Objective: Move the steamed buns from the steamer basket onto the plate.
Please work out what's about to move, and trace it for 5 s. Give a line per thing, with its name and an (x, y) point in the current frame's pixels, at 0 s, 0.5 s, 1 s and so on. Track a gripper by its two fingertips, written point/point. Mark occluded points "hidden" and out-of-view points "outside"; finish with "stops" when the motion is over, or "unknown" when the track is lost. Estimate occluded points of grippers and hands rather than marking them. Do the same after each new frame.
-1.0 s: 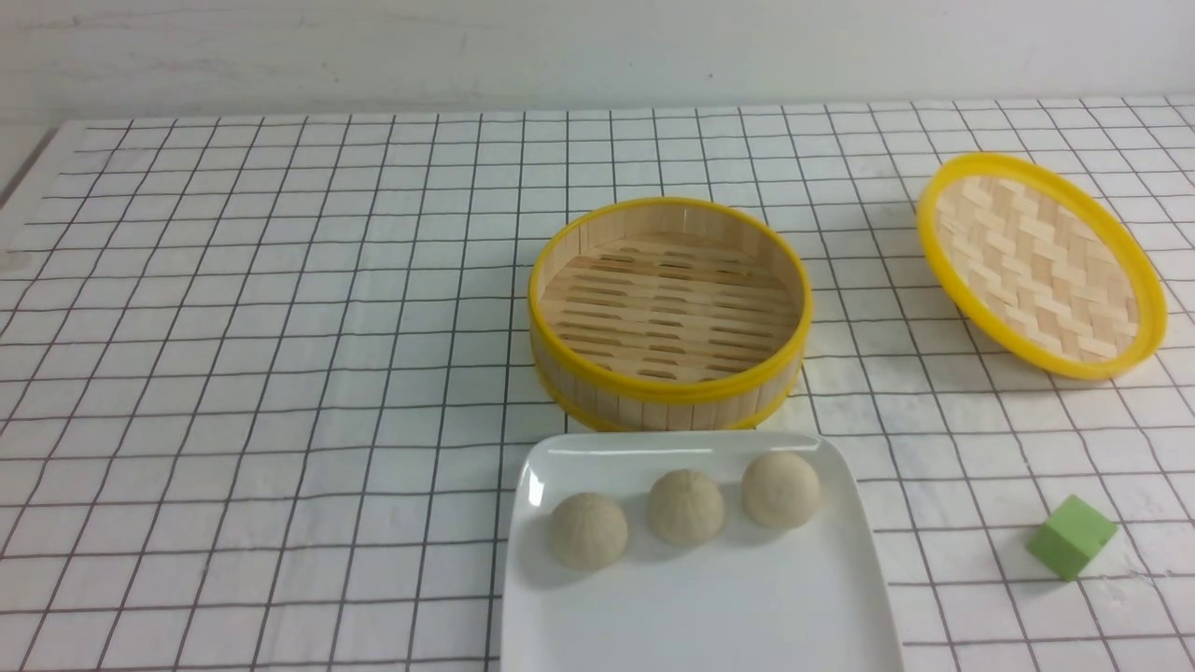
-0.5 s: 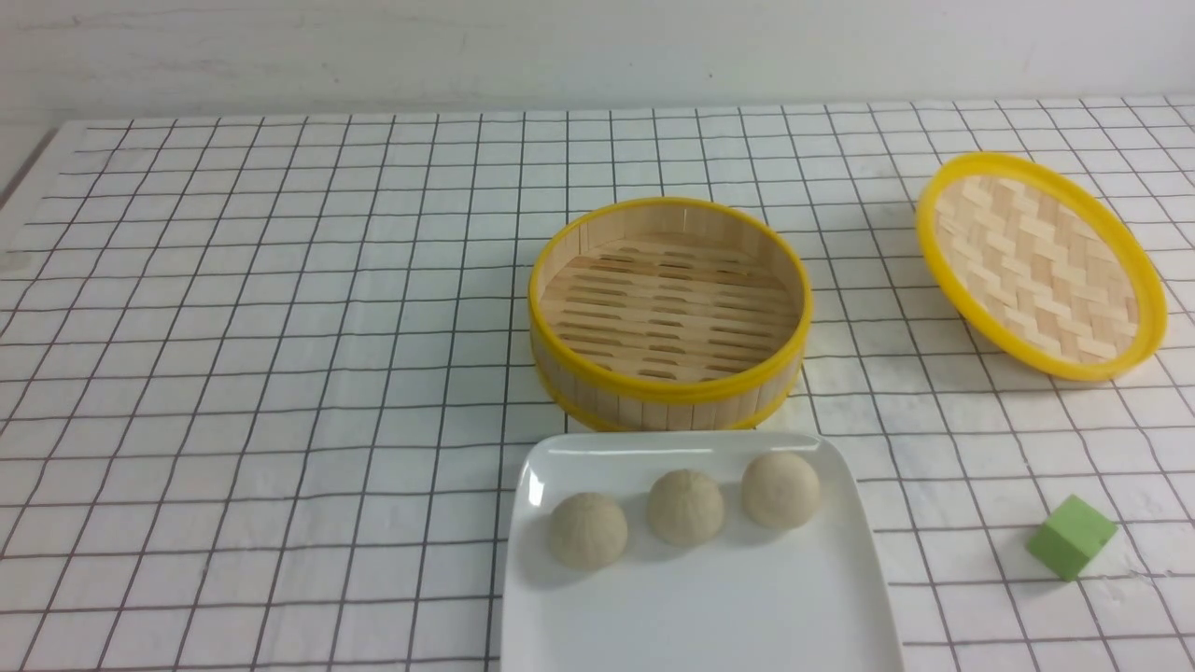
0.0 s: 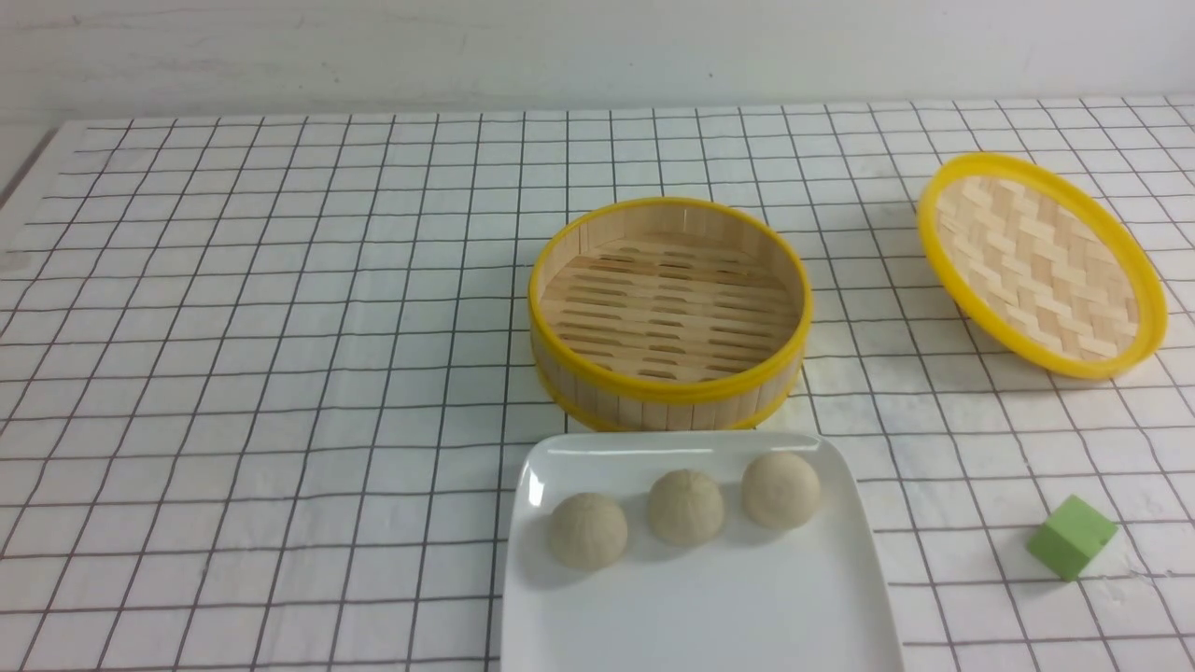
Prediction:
robot's left gripper: outside outside outside (30, 550)/(85, 547) outside/(51, 655) outside outside stops

